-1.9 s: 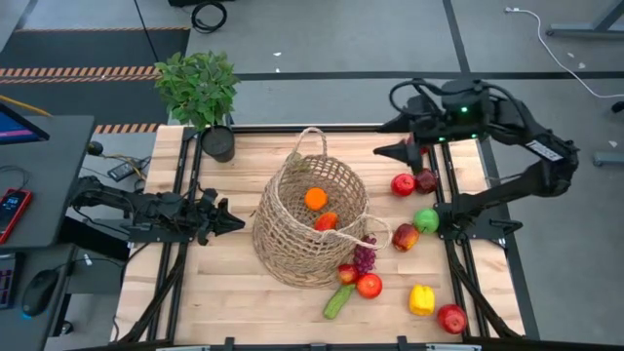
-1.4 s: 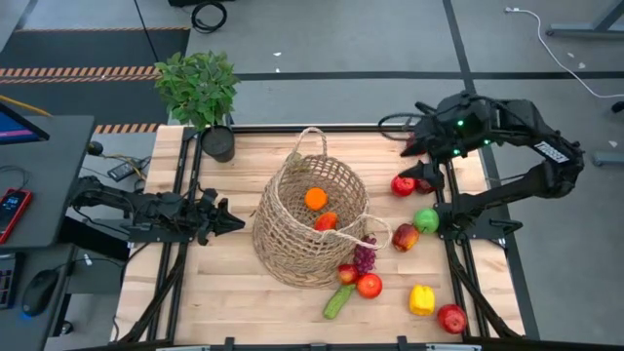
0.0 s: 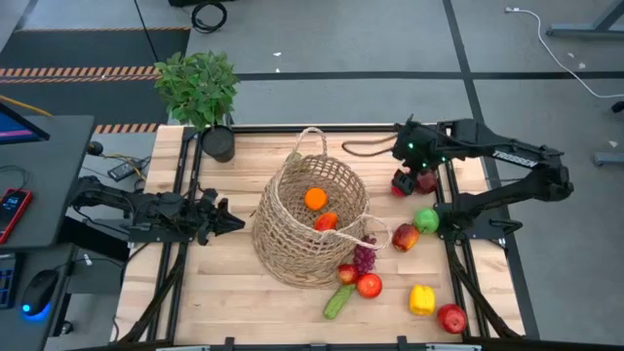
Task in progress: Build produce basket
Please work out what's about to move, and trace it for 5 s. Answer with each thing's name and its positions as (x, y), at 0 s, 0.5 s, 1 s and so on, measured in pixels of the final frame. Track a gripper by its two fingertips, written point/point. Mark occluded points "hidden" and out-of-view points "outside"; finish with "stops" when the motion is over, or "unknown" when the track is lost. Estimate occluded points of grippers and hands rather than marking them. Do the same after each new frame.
bright red apple: (403, 184) (403, 184) (403, 184) (404, 186) (405, 188) (406, 191) (399, 184) (384, 160) (366, 142) (348, 135) (336, 143)
right gripper: (401, 191)/(409, 170) (396, 183)/(409, 162) (394, 182)/(407, 162) (395, 186)/(407, 167) (398, 193)/(408, 173) (402, 200)/(408, 180) (395, 192)/(402, 174) (378, 164)/(387, 148) (360, 143)/(371, 130) (344, 137)/(350, 121) (336, 152)/(332, 126)

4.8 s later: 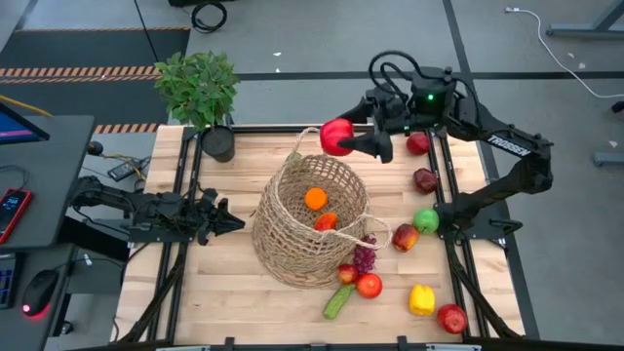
bright red apple: (337, 137) (334, 151) (331, 165) (327, 167) (323, 167) (321, 170) (321, 185) (317, 194) (312, 203) (306, 209) (299, 214)
right gripper: (336, 144)/(333, 121) (335, 163)/(330, 134) (334, 182)/(327, 147) (330, 186)/(322, 154) (326, 185)/(317, 158) (322, 188)/(316, 160) (314, 192)/(320, 170) (308, 196)/(318, 183) (304, 210)/(314, 193) (303, 218)/(313, 197) (303, 224)/(312, 198)

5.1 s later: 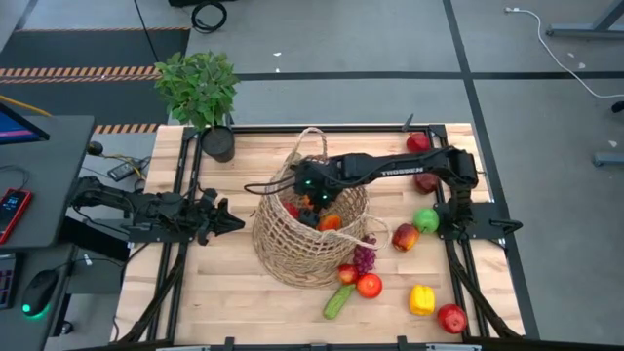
bright red apple: (289, 214) (284, 217) (280, 220) stops
dark red apple: (425, 181) (425, 181) (425, 181) (425, 181) (425, 181) (425, 181) (425, 184) (420, 191) (421, 194) (407, 190) (377, 167)
right gripper: (305, 224)/(313, 197) (330, 195)/(341, 172) (355, 166)/(369, 147) (376, 155)/(395, 140) (393, 172)/(416, 159) (408, 181)/(430, 168) (411, 188)/(434, 176) (407, 193)/(430, 183) (409, 196)/(429, 186) (394, 191)/(415, 182) (366, 165)/(385, 157)

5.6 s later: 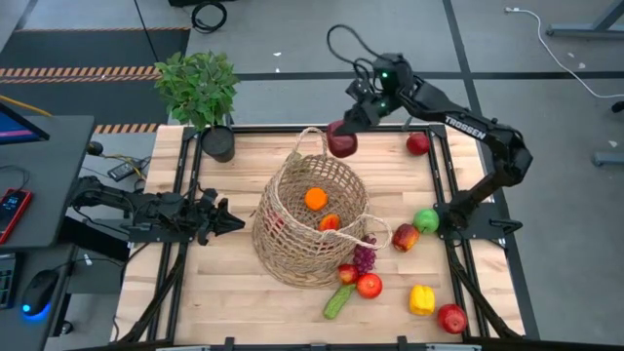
dark red apple: (341, 139) (328, 148) (314, 156) (324, 170) (334, 170) (338, 164) (337, 168) (335, 184) (321, 185) stops
right gripper: (332, 135)/(348, 126) (319, 141)/(335, 133) (305, 147)/(323, 139) (313, 166)/(328, 153) (326, 177)/(328, 153) (333, 180)/(327, 152) (335, 187)/(326, 160) (333, 201)/(325, 175) (317, 202)/(313, 175) (314, 204)/(306, 178) (311, 199)/(308, 173)

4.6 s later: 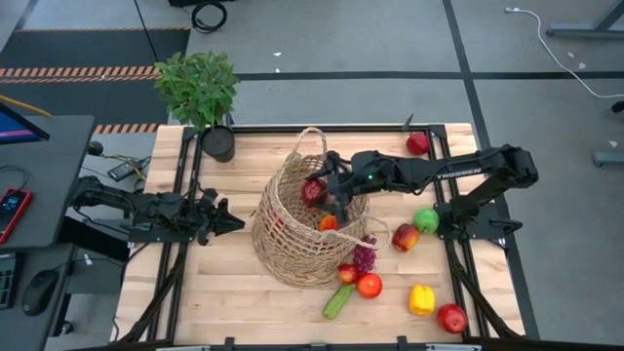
dark red apple: (315, 193) (318, 186) (324, 188) (329, 189) (328, 191) (323, 192) (315, 198) (312, 205) (308, 212) (305, 223) (301, 232)
right gripper: (314, 205)/(305, 178) (310, 198)/(309, 172) (317, 200)/(314, 173) (323, 202)/(319, 175) (322, 202)/(319, 177) (315, 200)/(317, 179) (306, 206)/(311, 185) (304, 217)/(307, 193) (307, 225)/(302, 197) (312, 225)/(301, 198) (318, 208)/(313, 179)

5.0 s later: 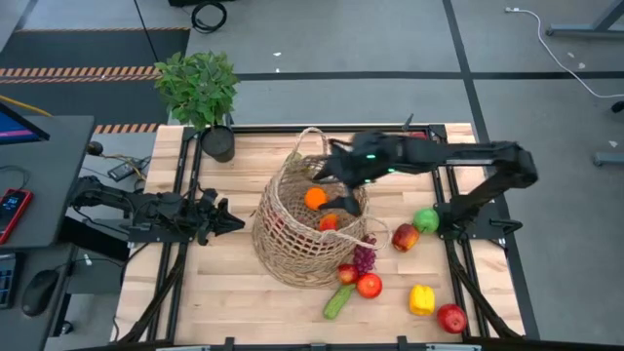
yellow bell pepper: (421, 299) (421, 299) (421, 299) (421, 299) (421, 299) (421, 299) (421, 299) (422, 301) (412, 296) (405, 292) (397, 293)
right gripper: (318, 208)/(313, 179) (348, 243)/(337, 209) (371, 281)/(362, 248) (408, 300)/(393, 272) (433, 310)/(409, 287) (432, 308)/(407, 292) (436, 306)/(408, 295) (434, 306)/(409, 296) (424, 301)/(401, 291) (416, 297)/(394, 285) (409, 298)/(387, 283)

